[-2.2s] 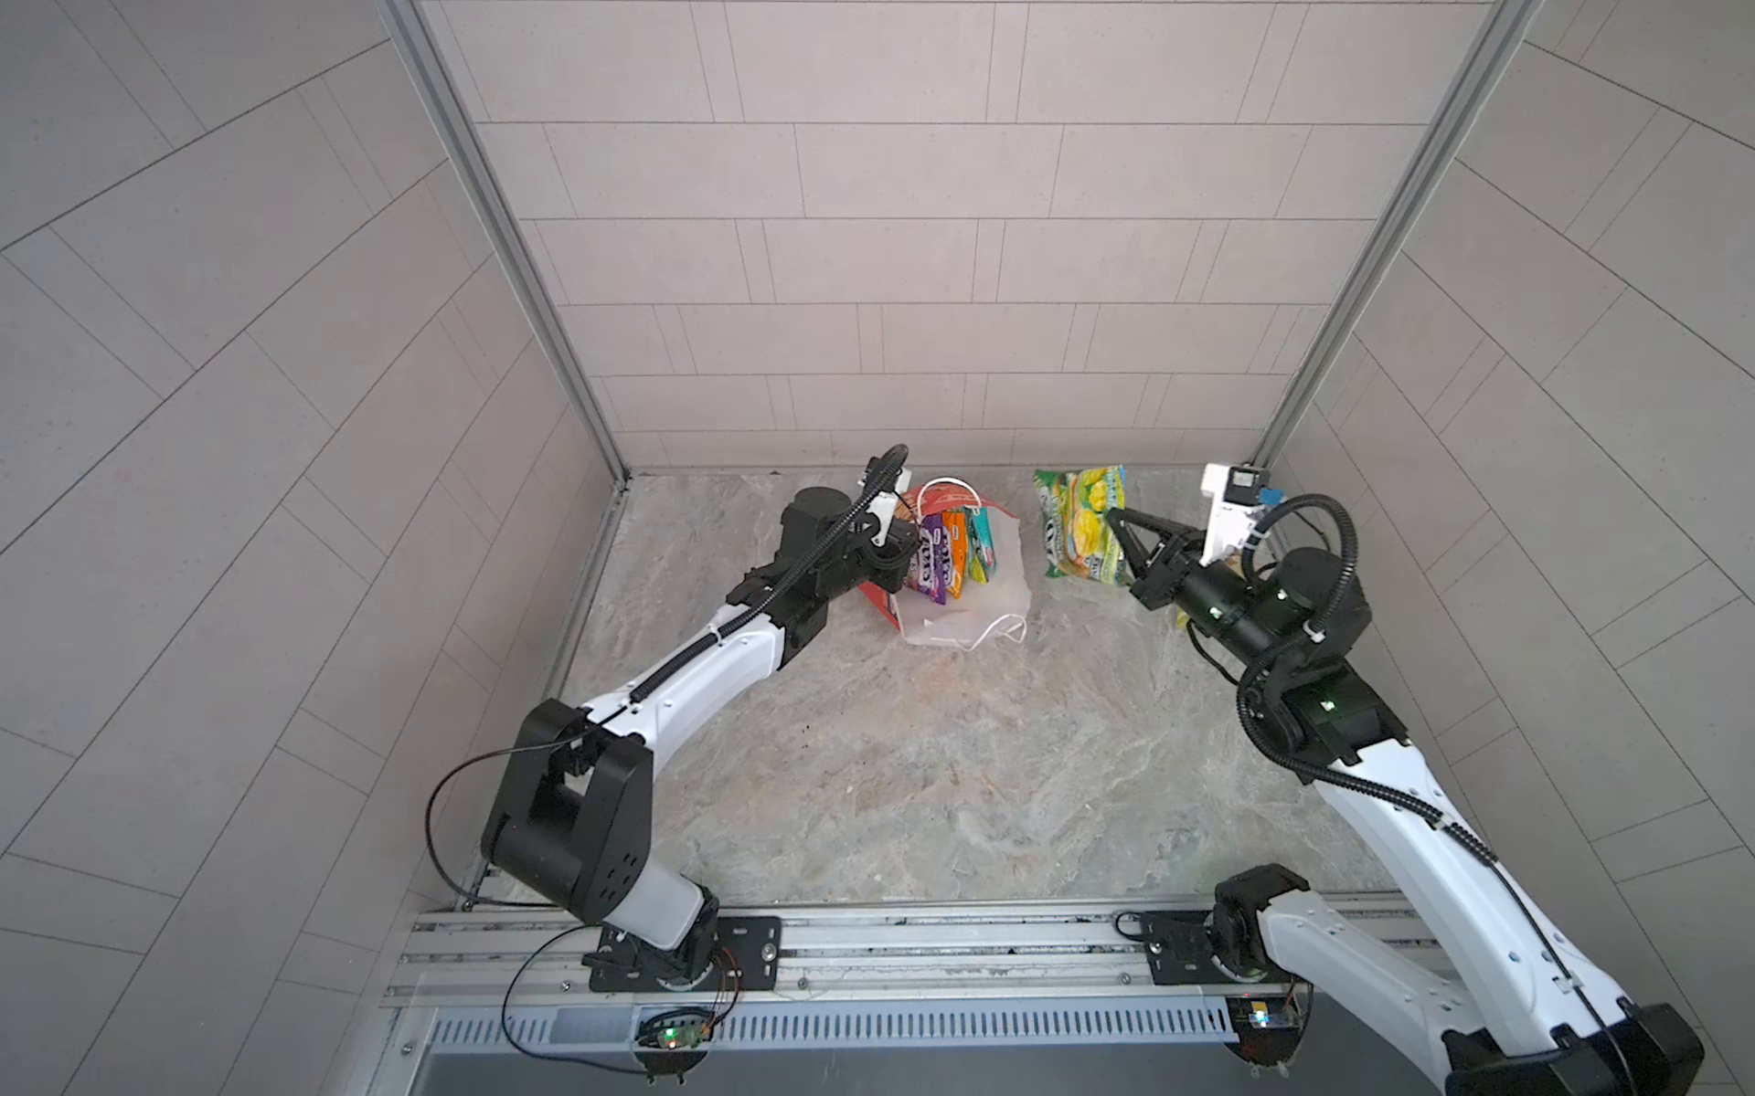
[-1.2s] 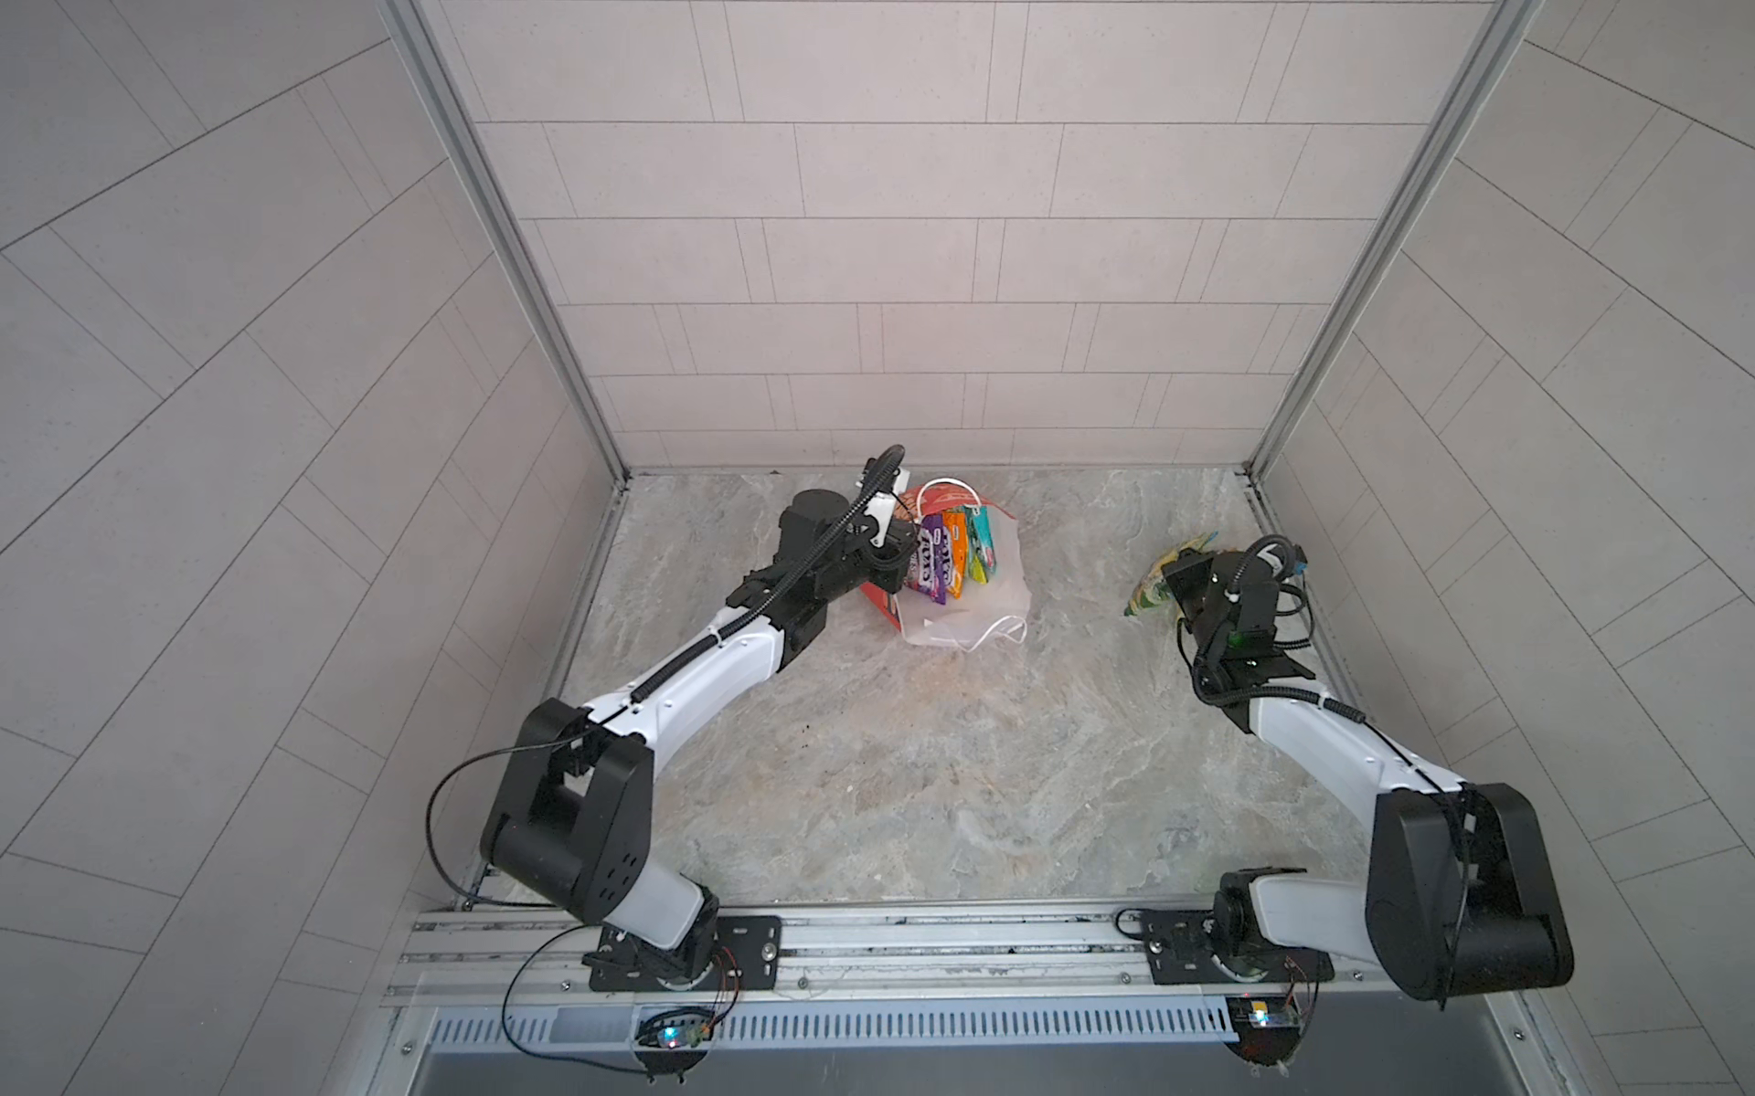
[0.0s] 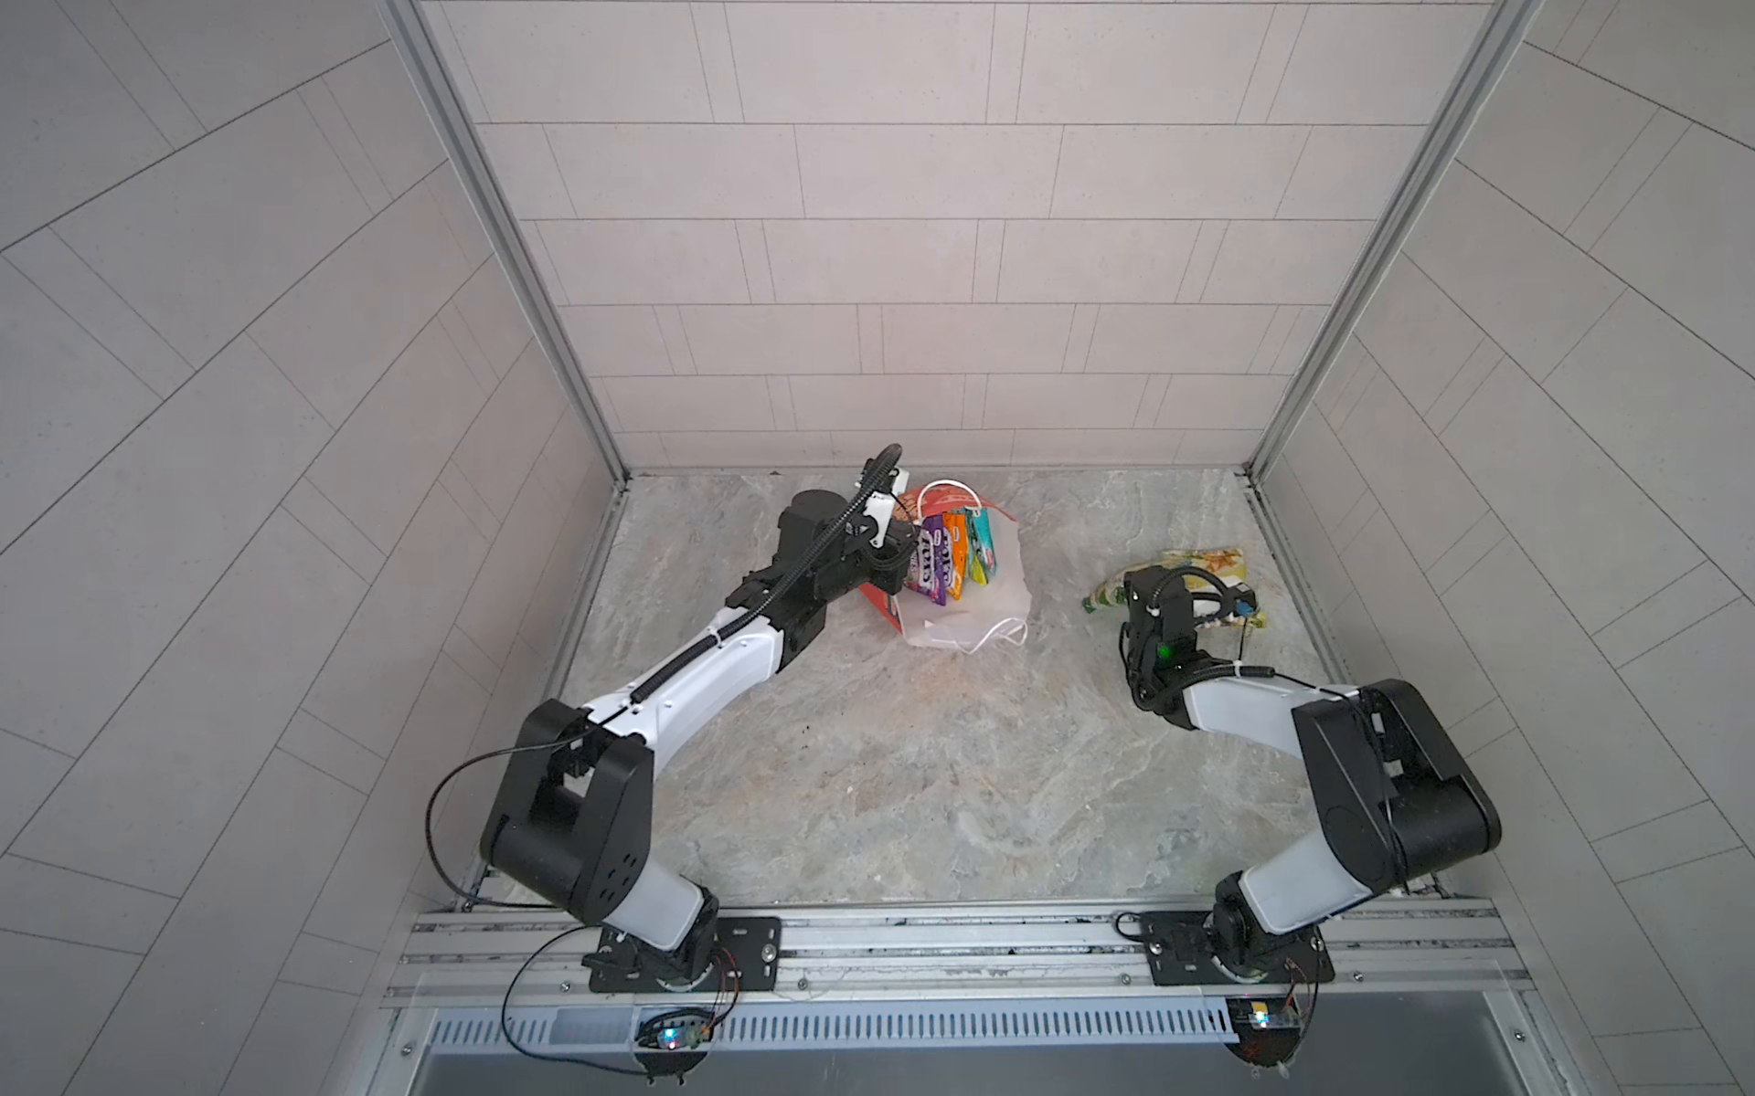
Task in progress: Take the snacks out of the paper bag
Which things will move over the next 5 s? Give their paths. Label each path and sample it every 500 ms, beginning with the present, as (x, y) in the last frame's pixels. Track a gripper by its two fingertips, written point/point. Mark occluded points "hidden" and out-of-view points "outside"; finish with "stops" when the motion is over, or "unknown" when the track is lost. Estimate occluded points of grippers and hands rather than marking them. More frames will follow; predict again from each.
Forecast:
right gripper: (1133, 586)/(1144, 581) (1141, 622)/(1152, 616) (1128, 621)/(1146, 609) (1123, 589)/(1144, 566) (1105, 587)/(1117, 562) (1082, 615)/(1088, 592) (1076, 606)/(1080, 584) (1080, 602)/(1082, 583) (1087, 605)/(1090, 586) (1084, 595)/(1088, 575) (1079, 585)/(1085, 562)

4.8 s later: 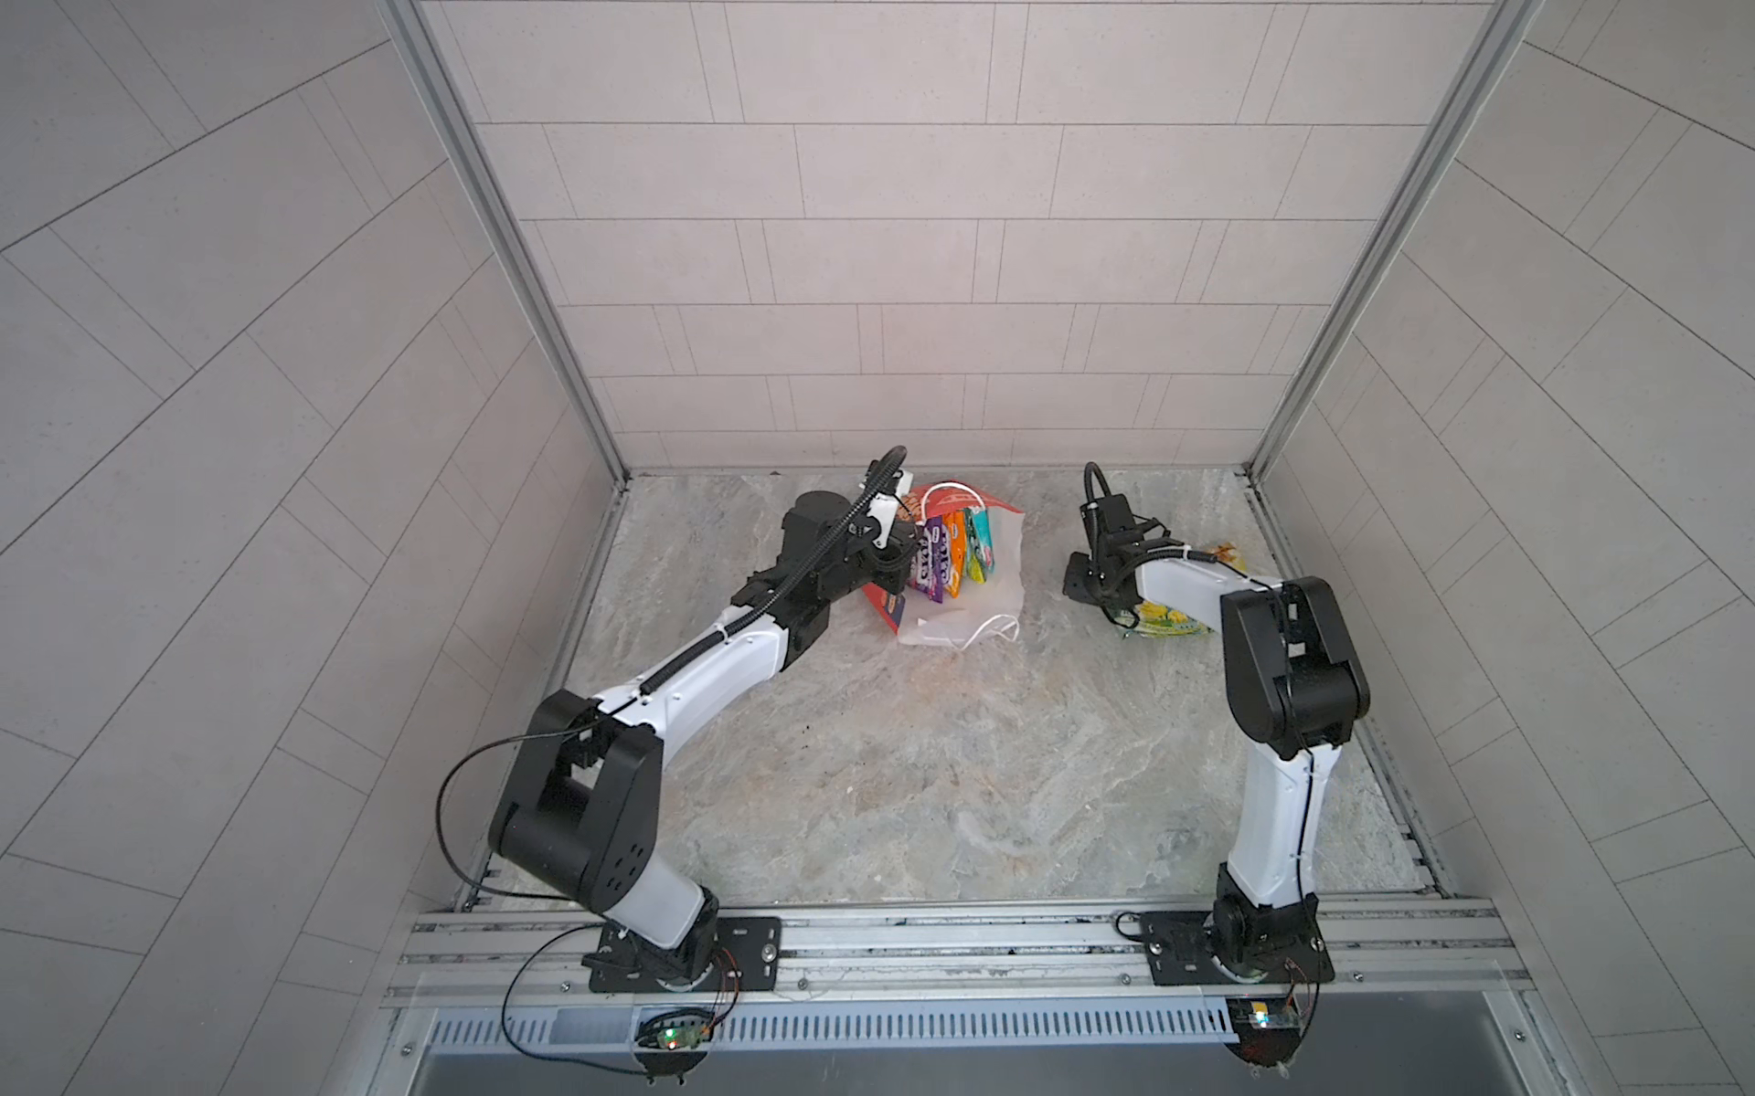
right gripper: (1078, 592)/(1083, 570) (1080, 575)/(1089, 551) (1053, 574)/(1054, 549) (1024, 571)/(1019, 547) (990, 564)/(984, 540) (958, 568)/(956, 544) (938, 614)/(949, 595) (936, 604)/(949, 586) (934, 594)/(949, 577) stops

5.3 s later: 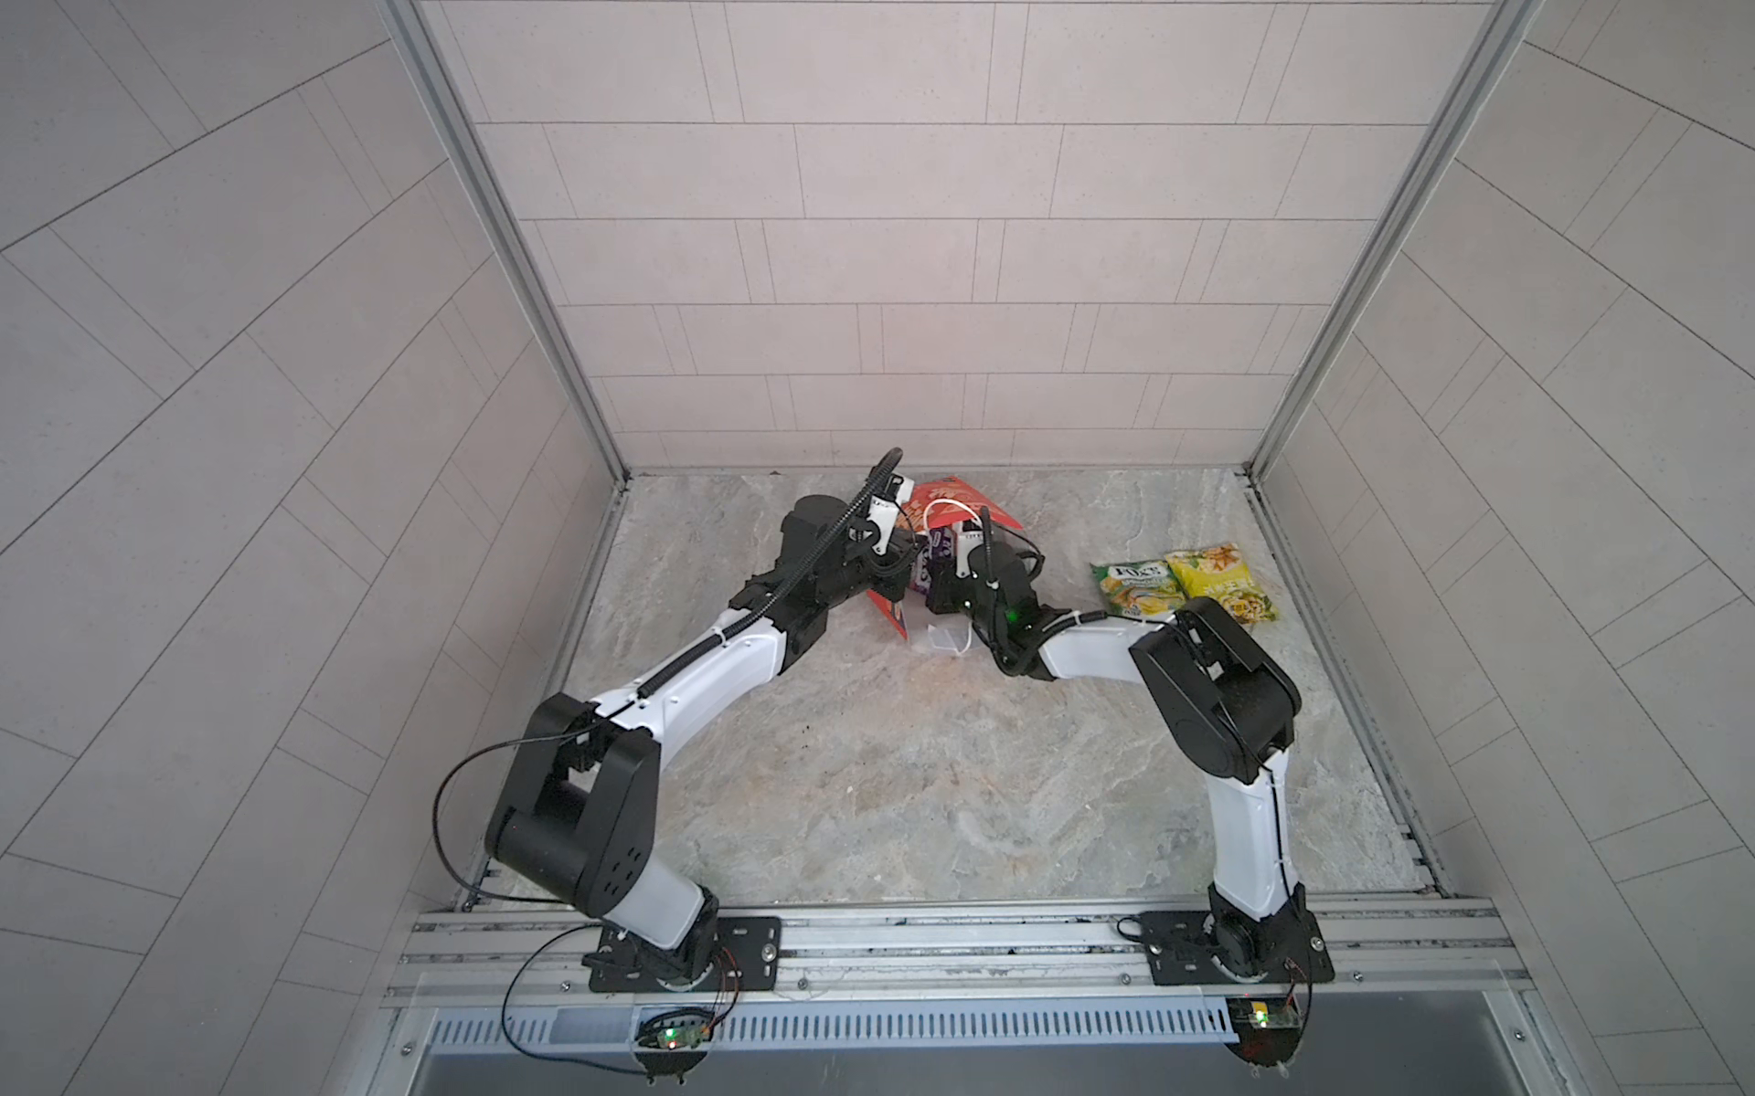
right gripper: (932, 581)/(941, 573) (942, 578)/(950, 567) (960, 578)/(965, 567) (960, 552)/(964, 536) (951, 574)/(958, 557) stops

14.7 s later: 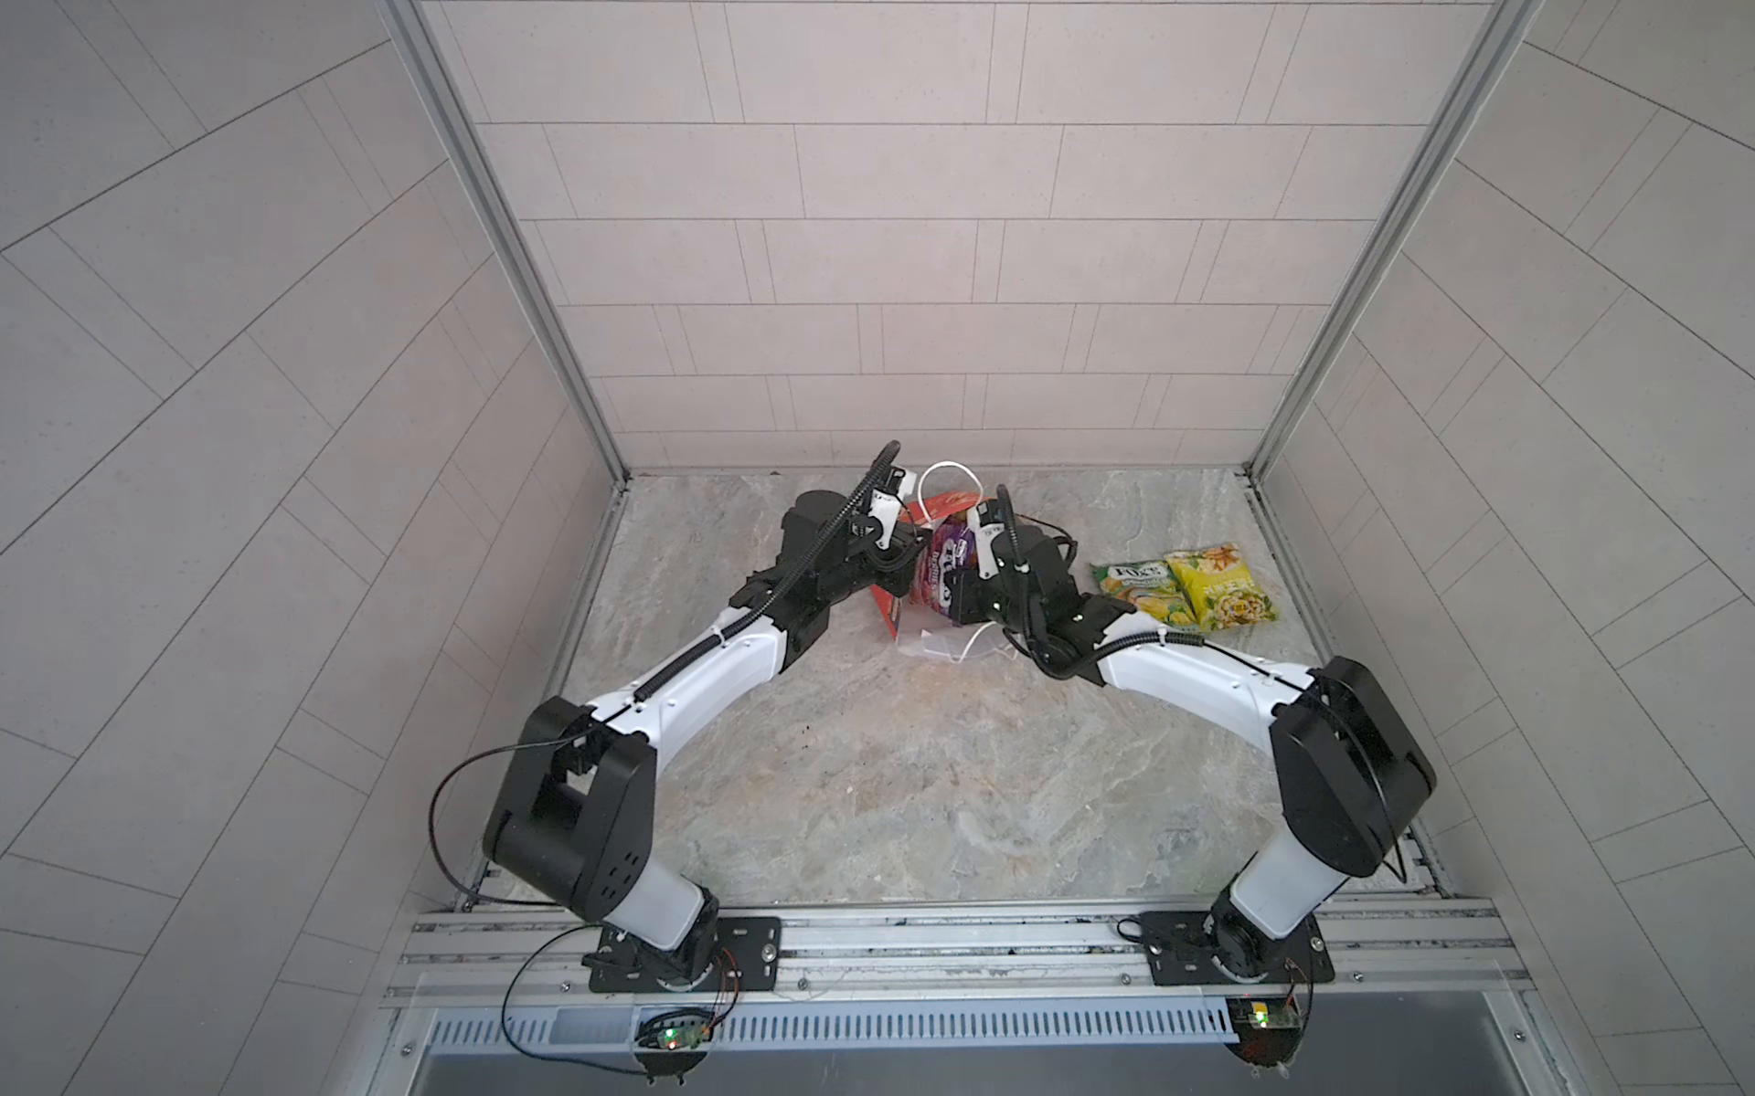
purple candy packet: (952, 564) (976, 562) (1058, 545) (1141, 528) (1135, 553) (1091, 573) (1063, 585) (1060, 597) stops
right gripper: (949, 578)/(954, 570) (973, 570)/(979, 562) (1052, 551)/(1059, 542) (1131, 531)/(1138, 523) (1120, 556)/(1128, 548) (1079, 576)/(1087, 568) (1058, 591)/(1066, 583) (1060, 611)/(1071, 600) (1060, 611)/(1079, 596) (1054, 585)/(1073, 571) (1026, 607)/(1036, 584)

